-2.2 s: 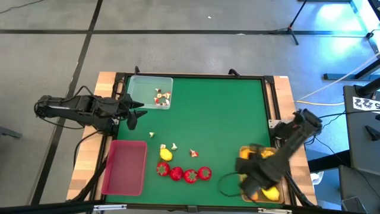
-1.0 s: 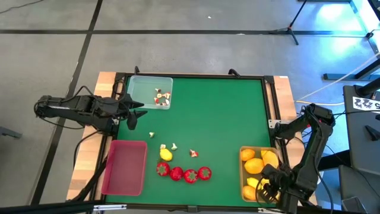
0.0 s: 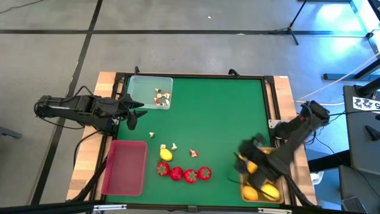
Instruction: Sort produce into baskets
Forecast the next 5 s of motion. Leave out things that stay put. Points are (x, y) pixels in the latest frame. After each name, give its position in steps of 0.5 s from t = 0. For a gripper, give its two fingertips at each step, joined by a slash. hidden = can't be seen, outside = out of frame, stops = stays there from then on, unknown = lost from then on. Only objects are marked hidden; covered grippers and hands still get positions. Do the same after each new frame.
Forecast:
red tomato: (176, 174) (176, 174) (176, 174) (176, 174) (175, 178) (176, 181) stops
robot's right gripper: (234, 153)/(242, 141) (188, 140)/(193, 127) (165, 148)/(168, 135) (163, 156)/(165, 144) (164, 159)/(166, 147) (166, 156)/(168, 148) (166, 156)/(168, 149) (170, 152)/(169, 144) (203, 154)/(200, 146) (235, 149)/(235, 140) (258, 152)/(261, 144)

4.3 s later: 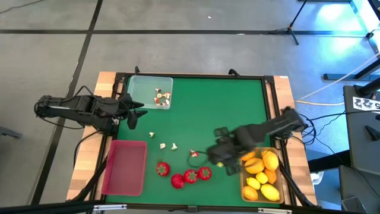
robot's left gripper: (144, 105)/(147, 111) (144, 105)/(147, 111) (144, 105)/(147, 111) (144, 105)/(147, 111) (144, 105)/(147, 111) (144, 105)/(147, 111) (145, 106)/(148, 112) (147, 110)/(151, 116) (152, 112)/(153, 119) (153, 111)/(154, 118) (153, 109)/(155, 116)
robot's right gripper: (222, 158)/(220, 149) (253, 146)/(255, 138) (257, 161)/(260, 155) (257, 165)/(262, 155) (262, 169)/(268, 158) (260, 169)/(266, 158) (240, 151)/(244, 138) (220, 129)/(226, 117) (201, 124)/(207, 112) (190, 118)/(197, 106) (187, 120)/(192, 109)

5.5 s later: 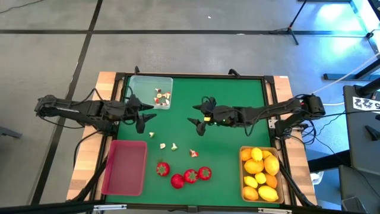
robot's right gripper: (187, 118)/(193, 107) (187, 124)/(191, 114) (186, 126)/(190, 115) (184, 121)/(189, 109) (184, 121)/(189, 109) (184, 121)/(189, 109) (184, 121)/(189, 109) (183, 124)/(187, 113) (184, 135)/(186, 123) (187, 146)/(188, 134) (200, 167)/(200, 152)

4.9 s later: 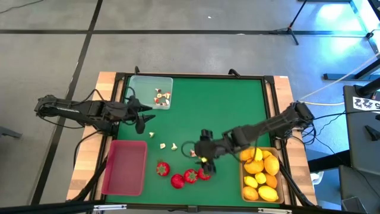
red tomato: (204, 173) (204, 173) hidden hidden hidden hidden hidden (164, 144) (146, 147) (138, 153) (135, 152)
robot's left gripper: (153, 109)/(155, 116) (152, 116)/(153, 123) stops
robot's right gripper: (195, 163)/(195, 148) (208, 173)/(209, 159) (205, 178)/(206, 164) (204, 180)/(205, 167) (204, 182)/(204, 169) (203, 181)/(204, 170) (202, 169)/(204, 158) (161, 148)/(162, 136) (149, 154)/(148, 142) (138, 161)/(135, 149) (137, 163)/(134, 152)

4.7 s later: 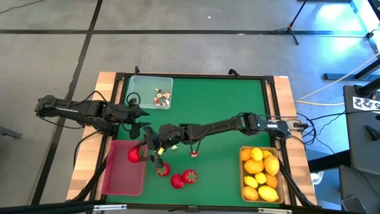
red tomato: (135, 155) (135, 149) (135, 143) (136, 147) (137, 153) (135, 154) (133, 152) stops
robot's right gripper: (137, 161)/(135, 149) (135, 160)/(133, 149) (136, 148)/(137, 137) (135, 151)/(136, 140) (137, 162)/(135, 148) (137, 161)/(136, 144) (165, 163)/(165, 148) (169, 169)/(169, 153) (164, 176)/(163, 160) (161, 179)/(159, 163) (162, 182)/(160, 167)

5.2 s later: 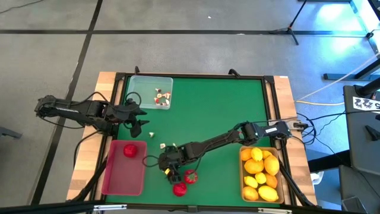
red tomato: hidden hidden hidden hidden hidden hidden (138, 163) (137, 159) (135, 157) (137, 156) (138, 154)
robot's left gripper: (147, 114)/(149, 121) (147, 114)/(149, 121) (147, 114)/(149, 121) (147, 114)/(149, 121) (147, 114)/(149, 121) (147, 113)/(149, 120) (146, 110)/(148, 117) (138, 92)/(144, 98) (136, 89)/(141, 96) stops
robot's right gripper: (166, 177)/(165, 162) (163, 169)/(162, 154) (162, 166)/(162, 156) (162, 166)/(162, 156) (152, 168)/(151, 157) (134, 169)/(132, 156) (132, 171)/(128, 158) (130, 167)/(127, 154) (128, 165)/(126, 151) (129, 162)/(128, 150) (130, 160)/(130, 148)

